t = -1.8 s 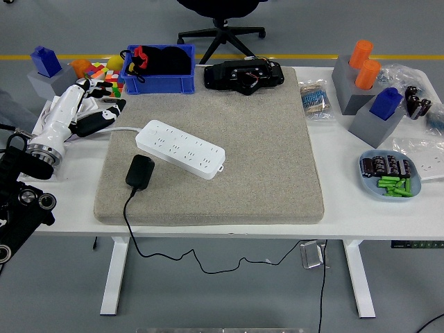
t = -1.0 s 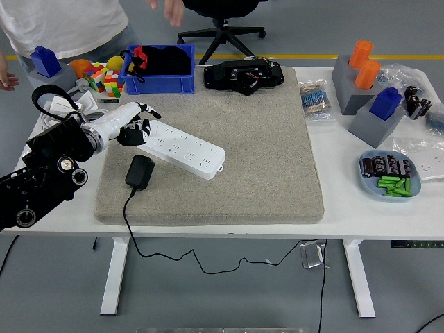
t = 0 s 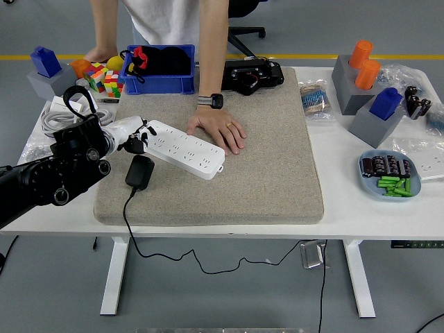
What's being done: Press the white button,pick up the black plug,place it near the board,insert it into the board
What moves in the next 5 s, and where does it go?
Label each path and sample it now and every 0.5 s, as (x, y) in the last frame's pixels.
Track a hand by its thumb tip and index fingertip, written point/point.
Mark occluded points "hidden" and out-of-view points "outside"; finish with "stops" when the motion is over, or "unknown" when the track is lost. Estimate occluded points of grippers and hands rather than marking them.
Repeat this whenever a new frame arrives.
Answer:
white and black robot hand: (145, 135)/(156, 135) (140, 133)/(151, 134) (141, 134)/(152, 134) (143, 135)/(153, 135) (146, 126)/(156, 126) (144, 123)/(154, 124) (144, 134)/(154, 135) (144, 133)/(153, 135) (142, 129)/(152, 131) (144, 132)/(154, 134) (147, 128)/(157, 130)
human hand with watch on the right: (189, 135)/(226, 154) (178, 126)/(199, 142) (178, 129)/(198, 147) (178, 131)/(198, 149) stops

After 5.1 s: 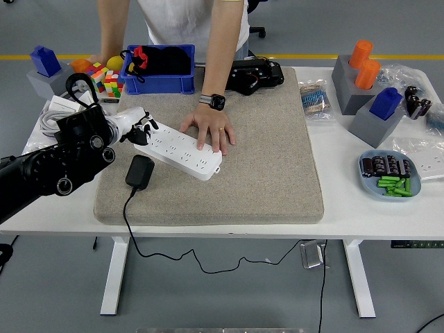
white and black robot hand: (148, 126)/(157, 128) (141, 128)/(150, 131) (141, 130)/(150, 133) (141, 130)/(150, 133) (144, 115)/(155, 116) (156, 117)/(163, 101) (169, 143)/(149, 105) (165, 167)/(137, 125) (157, 178)/(128, 138) (157, 185)/(135, 151) (153, 187)/(135, 155)
human hand with watch on the right: (181, 132)/(200, 149) (181, 132)/(200, 149) (182, 132)/(200, 149) (182, 132)/(200, 149) (183, 132)/(213, 147) (185, 133)/(221, 153) stops

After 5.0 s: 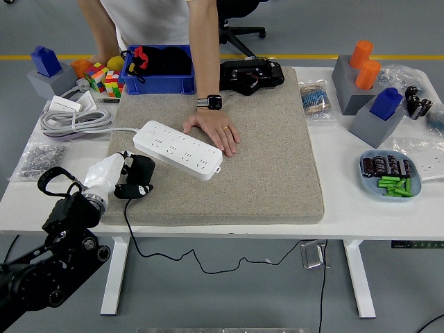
black plug adapter: (141, 172) (147, 167) (150, 164) (146, 160) (146, 162) (145, 166) (144, 168) (148, 168) (151, 169) (151, 169) (148, 168)
white and black robot hand: (153, 187)/(135, 155) (156, 183)/(140, 155) (152, 180)/(140, 157) (145, 177)/(133, 156) (143, 180)/(132, 160) (143, 183)/(131, 163) (152, 186)/(133, 164) (154, 182)/(133, 152) (149, 173)/(128, 138) (148, 169)/(126, 136) (142, 162)/(112, 131)

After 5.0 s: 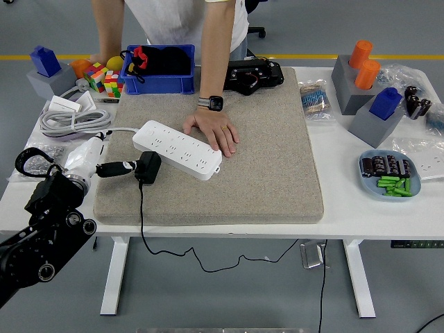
black plug adapter: (148, 168) (147, 168) (140, 169) (153, 174) (154, 174) (154, 173) (154, 173) (154, 173) (154, 173) (153, 160) (153, 146)
white and black robot hand: (142, 162)/(112, 131) (135, 159)/(107, 127) (158, 148)/(130, 116) (166, 154)/(141, 122) (162, 164)/(142, 130) (163, 172)/(145, 139) (169, 179)/(151, 148) (164, 181)/(151, 151) (164, 182)/(150, 156) (163, 169)/(148, 144) (163, 154)/(148, 130)
human hand with watch on the right: (187, 134)/(216, 151) (178, 128)/(207, 148) (134, 153)/(157, 171) (152, 155)/(171, 174) (174, 143)/(206, 163) (187, 136)/(227, 157) (192, 136)/(224, 153) stops

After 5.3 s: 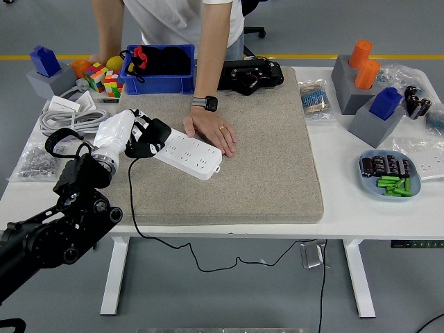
black plug adapter: (155, 135) (153, 138) (148, 142) (146, 144) (148, 146) stops
white and black robot hand: (164, 144)/(150, 119) (162, 147)/(149, 122) (156, 150)/(144, 127) (154, 152)/(141, 129) (157, 154)/(144, 131) (157, 154)/(145, 131) (156, 154)/(143, 131) (158, 155)/(143, 123) (170, 146)/(148, 107) (176, 148)/(156, 111) (171, 159)/(160, 127)
human hand with watch on the right: (191, 137)/(224, 154) (191, 137)/(224, 154) (191, 137)/(224, 154) (191, 138)/(224, 154) (192, 138)/(225, 154) (192, 138)/(225, 154) (191, 138)/(225, 154) (192, 140)/(225, 157) (192, 143)/(225, 159) (195, 144)/(224, 161) (198, 145)/(224, 163)

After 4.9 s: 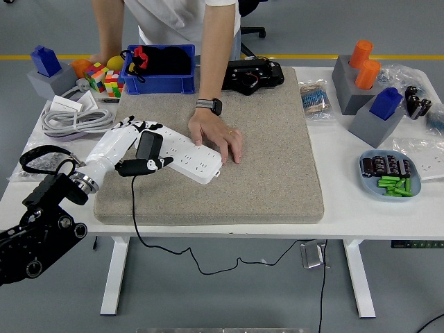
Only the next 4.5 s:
black plug adapter: (149, 148) (149, 148) (152, 145) (153, 142) stops
white and black robot hand: (173, 159)/(162, 126) (162, 162)/(148, 133) (169, 161)/(155, 131) (174, 158)/(161, 129) (173, 156)/(159, 128) (161, 116)/(147, 89) (97, 91)/(76, 70) (50, 86)/(25, 70) (34, 99)/(9, 86) (36, 116)/(13, 105)
human hand with watch on the right: (198, 145)/(224, 163) (198, 145)/(224, 163) (199, 144)/(225, 162) (198, 144)/(224, 162) (198, 143)/(225, 160) (198, 139)/(225, 155) (210, 117)/(236, 128) outside outside outside

